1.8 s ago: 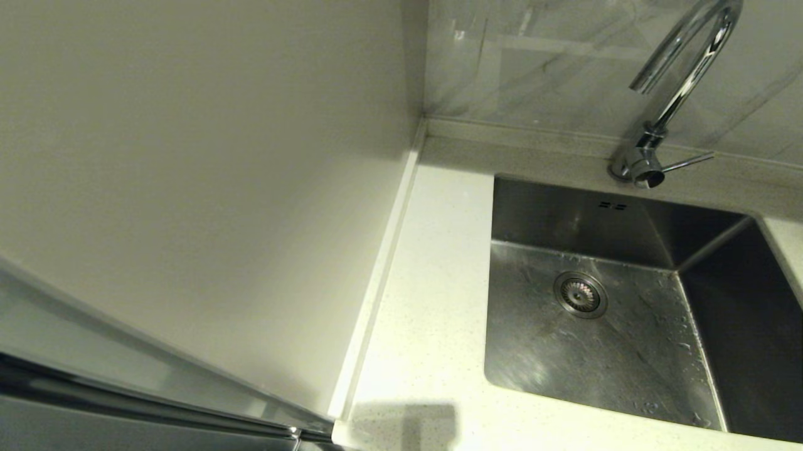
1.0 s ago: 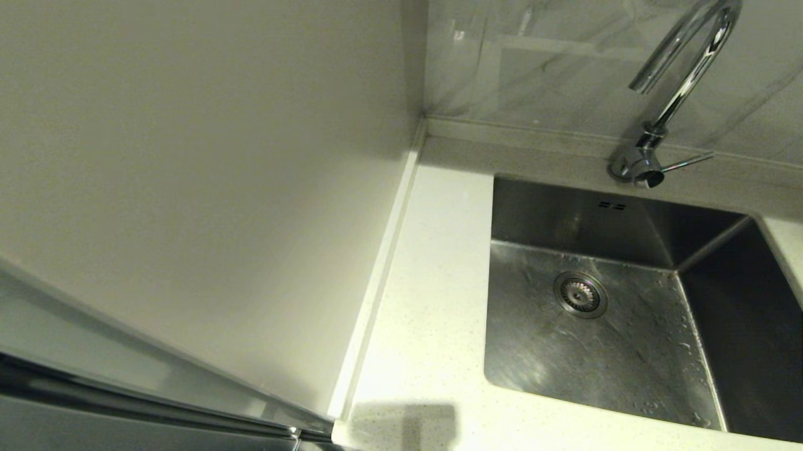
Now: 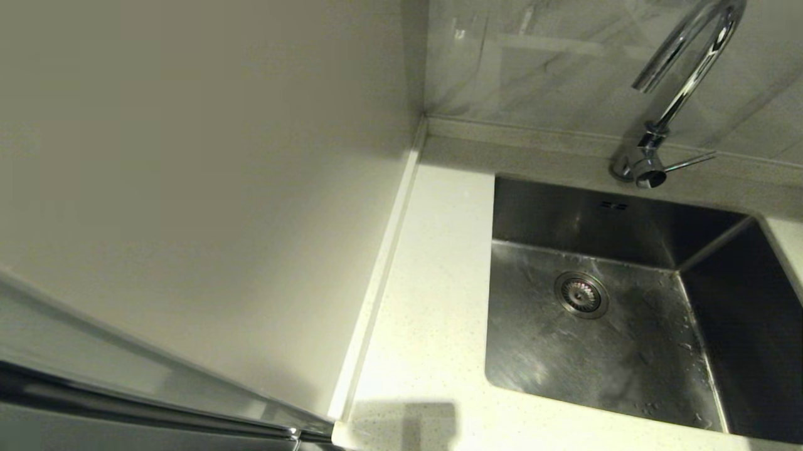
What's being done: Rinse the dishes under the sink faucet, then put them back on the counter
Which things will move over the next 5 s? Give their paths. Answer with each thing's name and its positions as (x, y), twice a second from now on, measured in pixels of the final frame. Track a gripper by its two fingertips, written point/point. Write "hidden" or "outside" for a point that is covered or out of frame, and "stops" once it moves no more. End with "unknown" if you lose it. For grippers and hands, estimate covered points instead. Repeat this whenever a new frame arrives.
robot's right gripper: outside outside outside outside outside outside outside (799, 249)/outside (800, 250)/outside outside outside

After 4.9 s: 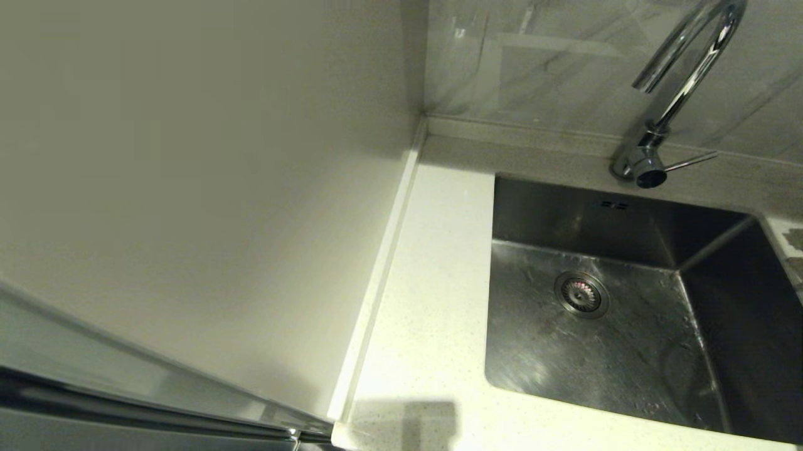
yellow bowl: hidden hidden hidden (725, 252) (685, 278) (661, 291) (656, 295) stops
robot's right gripper: outside outside outside (701, 266)/(703, 266) (655, 283)/(657, 283) (632, 292)/(633, 292) (625, 292)/(626, 292) (627, 292)/(628, 292) (630, 290)/(632, 290) (624, 293)/(634, 292) (620, 286)/(657, 281)

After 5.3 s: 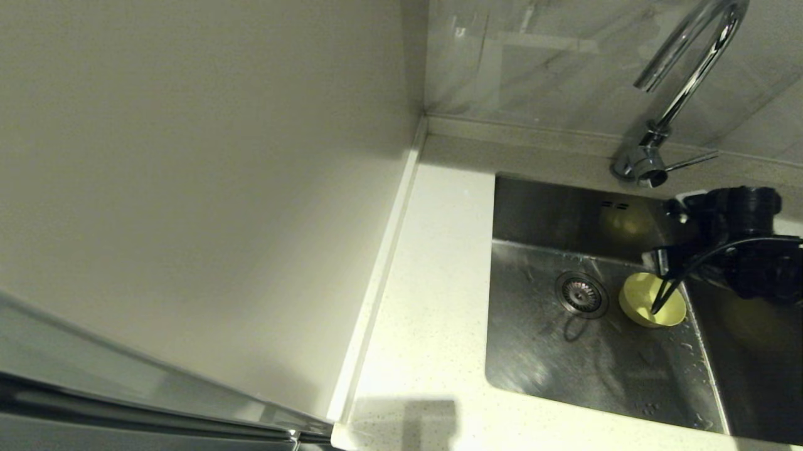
robot's right gripper: (647, 262)/(697, 256) (750, 171)/outside outside (716, 149)/(718, 149) (706, 125)/(708, 126) (708, 110)/(710, 110) (718, 118)/(720, 119) (717, 132)/(719, 132) (710, 151)/(712, 152) (717, 172)/(719, 172) (727, 166)/(728, 166)

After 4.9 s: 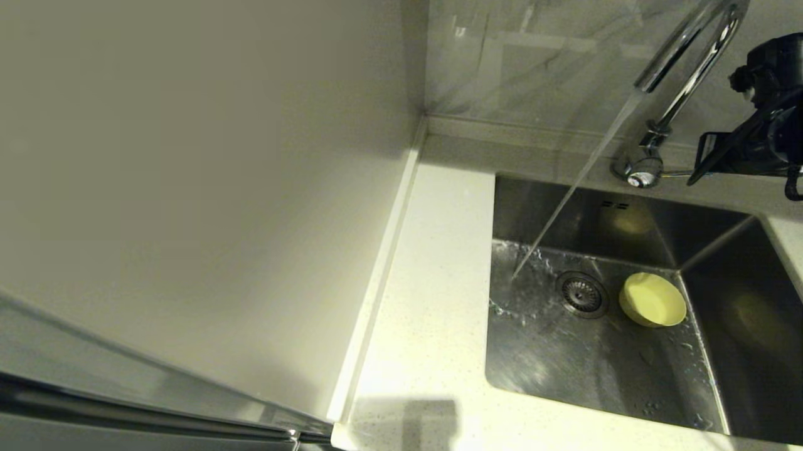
robot's right gripper: (725, 167)/(727, 167) (729, 173)/(732, 173) (717, 192)/(719, 192) (715, 192)/(717, 192) (798, 213)/(801, 213) outside outside outside outside outside (790, 265)/(792, 266)

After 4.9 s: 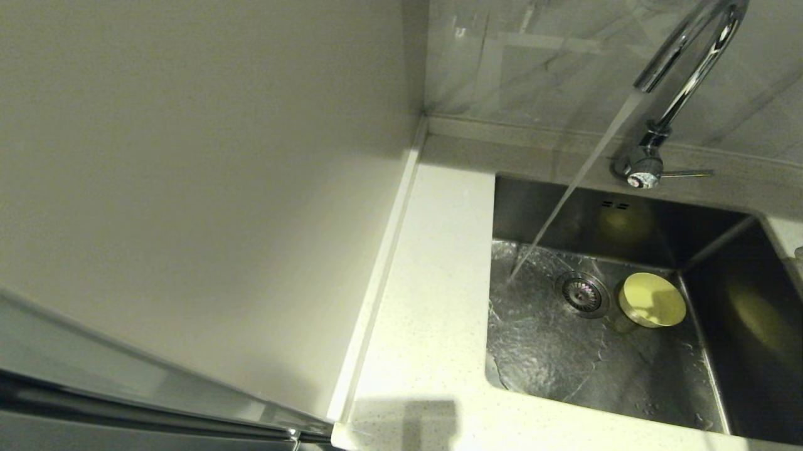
white bowl: (802, 264) (769, 307) (730, 309) (690, 315) (666, 336) (656, 345) stops
robot's right gripper: (802, 262)/outside (733, 309)/(736, 309) (693, 309)/(695, 309) (657, 323)/(659, 323) (641, 339)/(642, 339) (628, 350)/(629, 349) (613, 358)/(635, 347) (615, 349)/(654, 332) (669, 313)/(730, 299) (706, 306)/(779, 303) (689, 303)/(759, 300)

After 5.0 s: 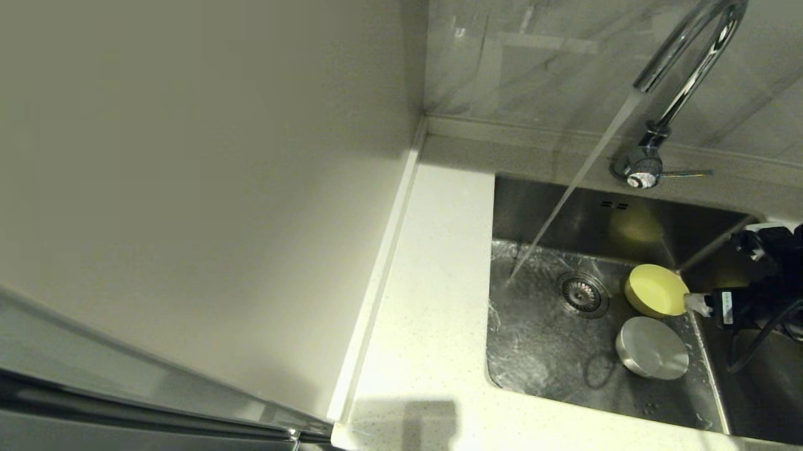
robot's right gripper: (689, 303)/(759, 300) (707, 309)/(781, 313) (802, 288)/outside outside outside outside outside outside outside outside outside

